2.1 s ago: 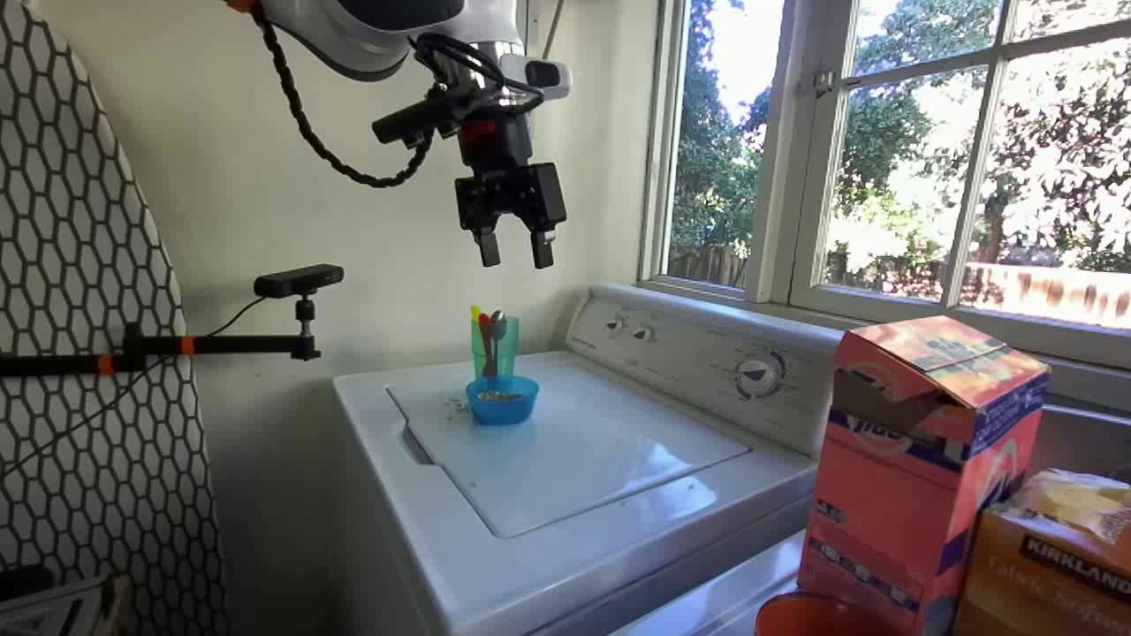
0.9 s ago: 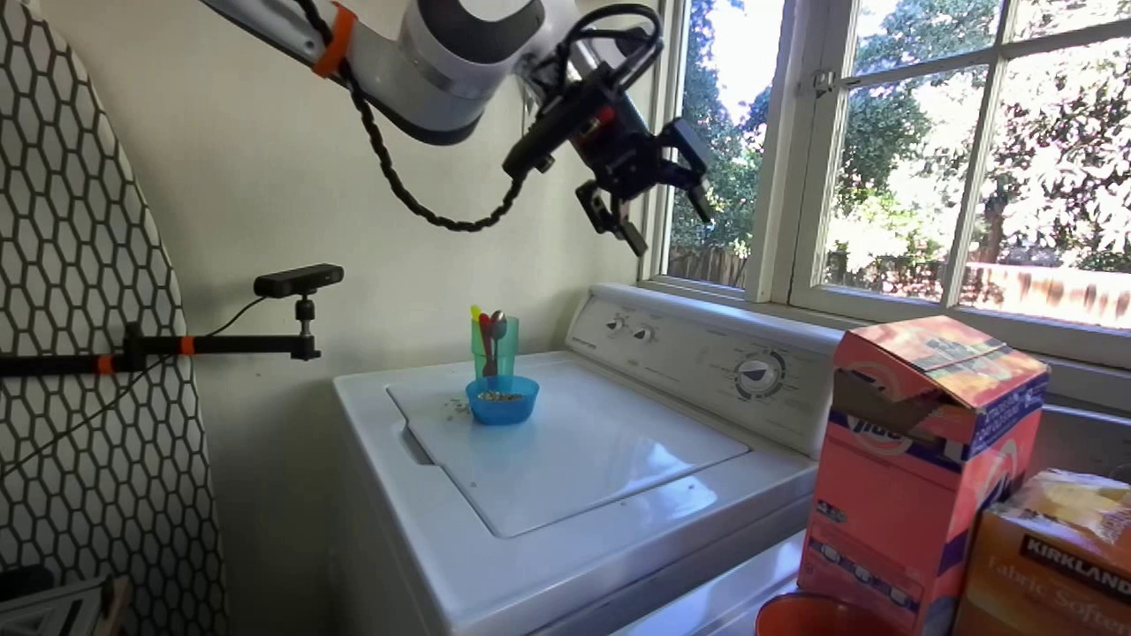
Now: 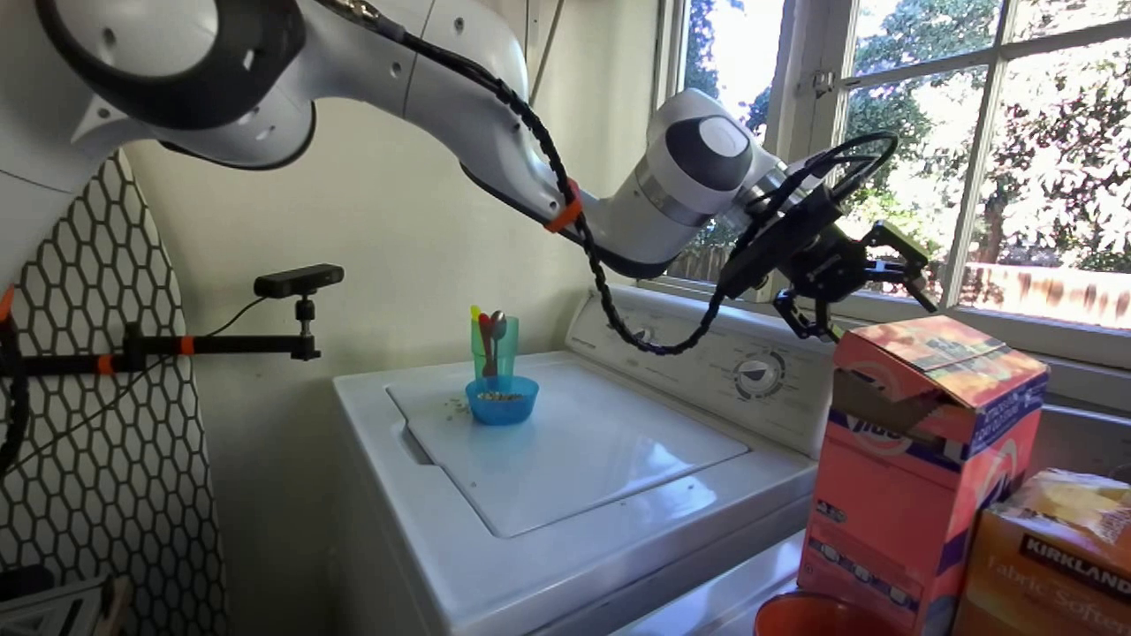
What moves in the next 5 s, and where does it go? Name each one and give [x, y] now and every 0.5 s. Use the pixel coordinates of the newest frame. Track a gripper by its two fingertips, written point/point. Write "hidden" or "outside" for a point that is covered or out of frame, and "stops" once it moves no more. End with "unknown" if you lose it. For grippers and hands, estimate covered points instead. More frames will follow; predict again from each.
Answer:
pink detergent box lid: [942, 366] [955, 357] [951, 360] [946, 364] [944, 366] [944, 366] [948, 362] [960, 351] [972, 341] [1013, 330] [1051, 360]
gripper: [933, 307]/[859, 349] [1021, 244]/[939, 303] [1052, 201]/[965, 272] [1006, 220]/[919, 274] [983, 259]/[892, 304] [972, 282]/[881, 324] [975, 311]/[882, 353] [1014, 296]/[915, 349] [1070, 241]/[961, 311] outside/[1026, 296] outside/[1063, 343]

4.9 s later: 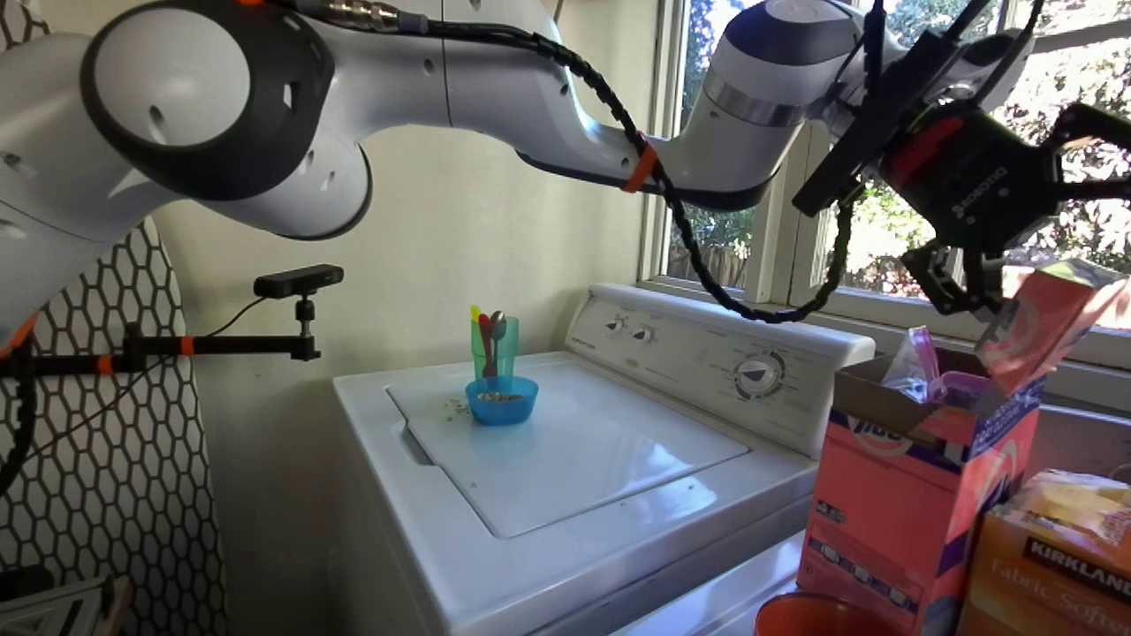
pink detergent box lid: [1048, 325] [1061, 447] stops
gripper: outside/[1053, 334] outside/[1083, 360] outside/[1019, 320] [1046, 200]/[931, 248] [885, 204]/[804, 230] [772, 197]/[707, 212] [756, 192]/[695, 208] [668, 195]/[616, 206] [645, 201]/[590, 213] [636, 213]/[578, 228] [615, 215]/[562, 230]

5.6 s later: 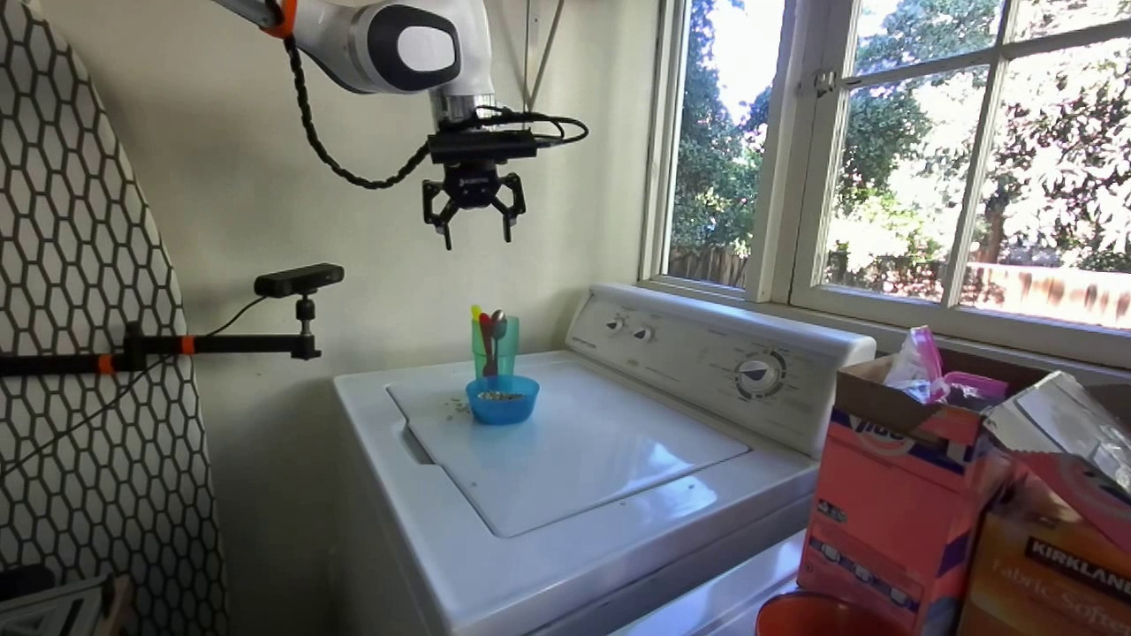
gripper: [506, 243]/[452, 251] [470, 275]/[422, 287] [473, 286]/[436, 304] [474, 287]/[437, 304] [484, 290]/[449, 306] [501, 298]/[469, 313] [503, 302]/[474, 315] [499, 293]/[471, 304] [484, 298]/[451, 309] [487, 313]/[456, 327] [494, 311]/[467, 325]

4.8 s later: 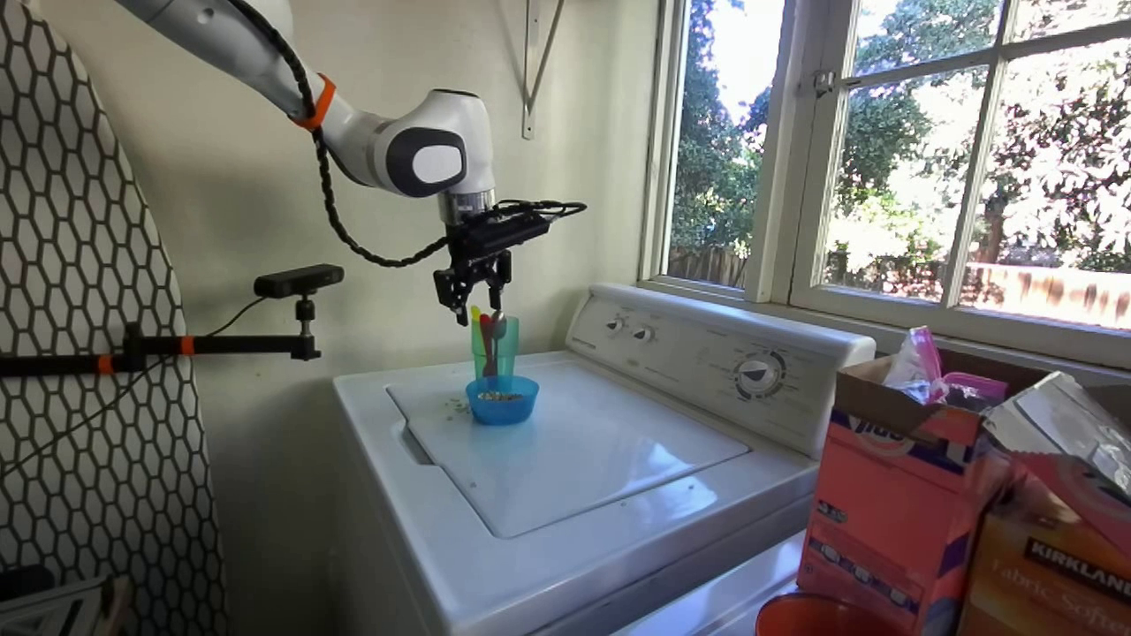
red plastic spoon: [488, 348] [488, 348] [488, 348] [486, 350] [495, 341] [485, 303] [484, 263] [487, 252] [480, 260] [478, 272] [467, 272]
gripper: [495, 309]/[465, 325] [491, 314]/[470, 324] [487, 317]/[469, 326] [480, 320]/[476, 323] [489, 309]/[485, 312] [484, 272]/[479, 273] [484, 227]/[480, 228] [489, 212]/[486, 214] [478, 231]/[475, 234] [478, 239]/[477, 242] [451, 218]/[451, 222]

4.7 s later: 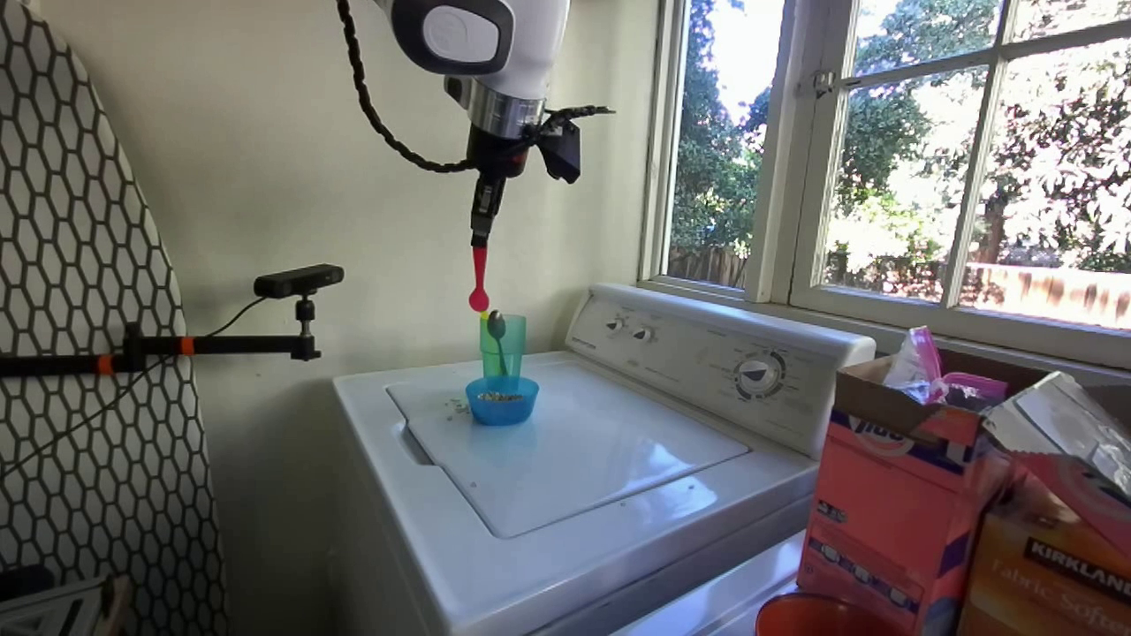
red plastic spoon: [479, 276] [461, 270] [444, 264] [434, 268] [455, 305] [470, 317] [468, 325] [466, 332] [465, 334] [471, 339] [478, 354]
gripper: [480, 245]/[479, 248] [442, 218]/[441, 222] [443, 232]/[442, 236] [434, 232]/[434, 236] [467, 274]/[467, 279] [478, 284]/[477, 288] [479, 288]/[479, 293] [470, 306]/[471, 312] [469, 311]/[470, 317] [475, 308]/[476, 314] [479, 327]/[480, 333]

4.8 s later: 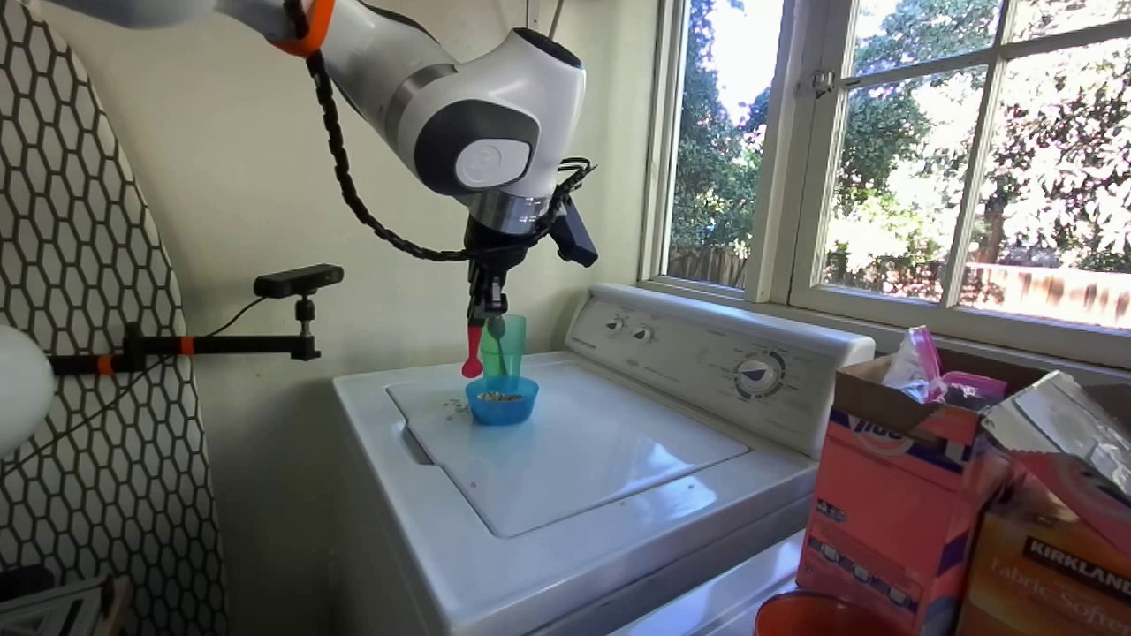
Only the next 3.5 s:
red plastic spoon: [474, 348] [484, 363] [491, 373] [496, 375] [500, 376] [502, 374] stops
gripper: [475, 321]/[476, 326] [484, 337]/[486, 341] [484, 347]/[486, 352] [481, 345]/[482, 349] [485, 347]/[486, 352] [507, 348]/[508, 353] stops

